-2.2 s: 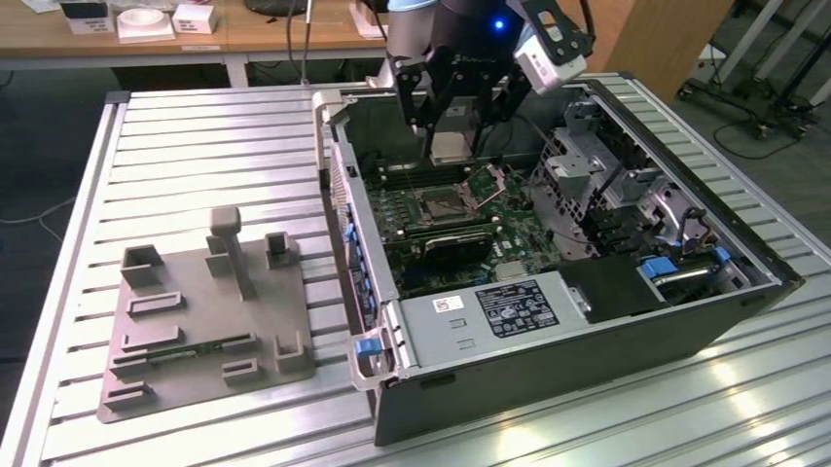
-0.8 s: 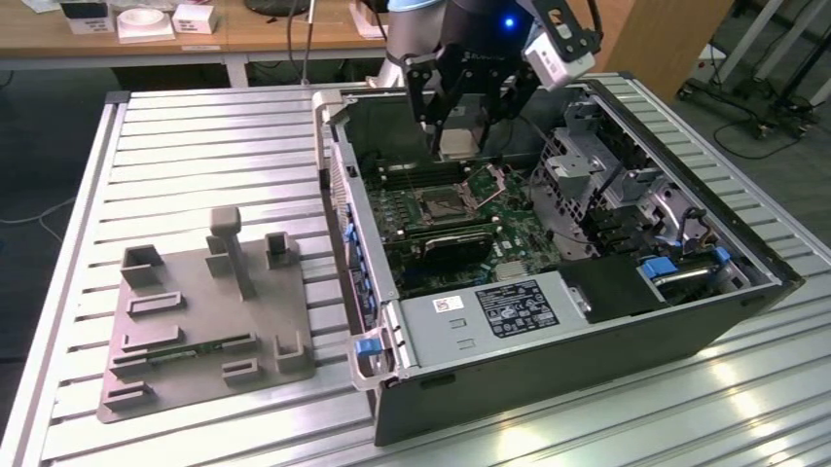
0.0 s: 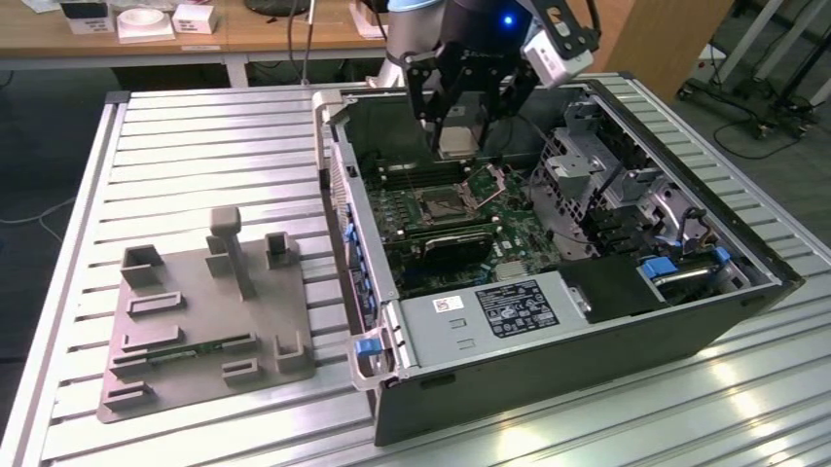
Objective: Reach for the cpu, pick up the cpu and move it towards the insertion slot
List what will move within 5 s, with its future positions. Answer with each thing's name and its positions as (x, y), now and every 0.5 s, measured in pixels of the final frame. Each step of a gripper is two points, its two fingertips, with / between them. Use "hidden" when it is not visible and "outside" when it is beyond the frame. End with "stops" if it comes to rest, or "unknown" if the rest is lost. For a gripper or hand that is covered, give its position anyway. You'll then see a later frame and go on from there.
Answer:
silver square CPU: (457, 141) (456, 139) (454, 137) (453, 136) (452, 134) (451, 133) (451, 131) (450, 129) (449, 126) stops
gripper: (497, 197)/(462, 200) (496, 195)/(461, 198) (495, 192)/(459, 195) (494, 190)/(458, 193) (493, 188)/(457, 191) (492, 187)/(457, 190) (492, 186)/(457, 189) (491, 184)/(455, 187) (489, 182)/(454, 184) stops

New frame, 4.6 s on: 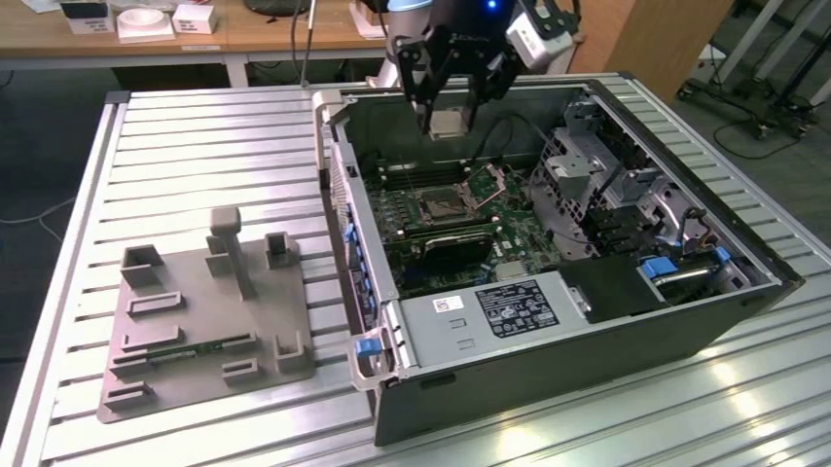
silver square CPU: (447, 123) (449, 120) (451, 117) (453, 114) (456, 112) (458, 110) stops
gripper: (487, 178)/(452, 181) (486, 175)/(452, 177) (487, 172)/(453, 174) (490, 168)/(456, 170) (495, 164)/(462, 166) (499, 161)/(466, 163) stops

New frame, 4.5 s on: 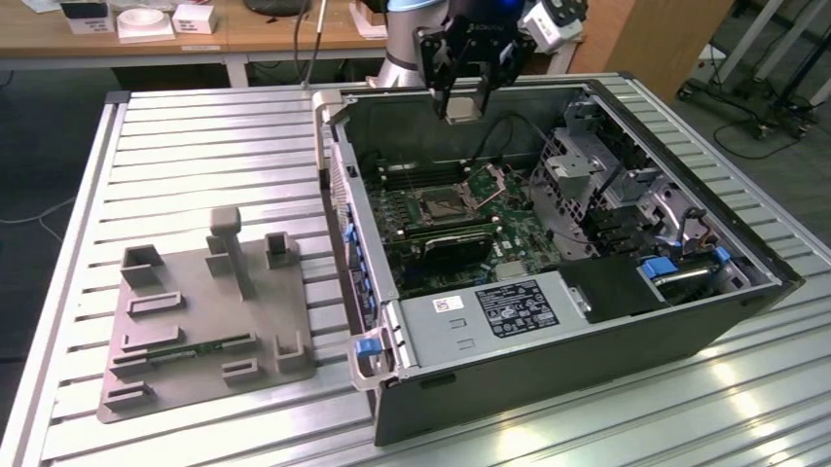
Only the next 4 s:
silver square CPU: (462, 109) (463, 106) (464, 104) (465, 101) (466, 100) (466, 100) (466, 99) (463, 93) (461, 90)
gripper: (498, 160)/(466, 163) (499, 156)/(467, 159) (502, 152)/(471, 155) (501, 149)/(471, 152) (501, 149)/(471, 152) (501, 149)/(471, 152) (501, 147)/(471, 150) (498, 141)/(468, 144) (497, 138)/(467, 140)

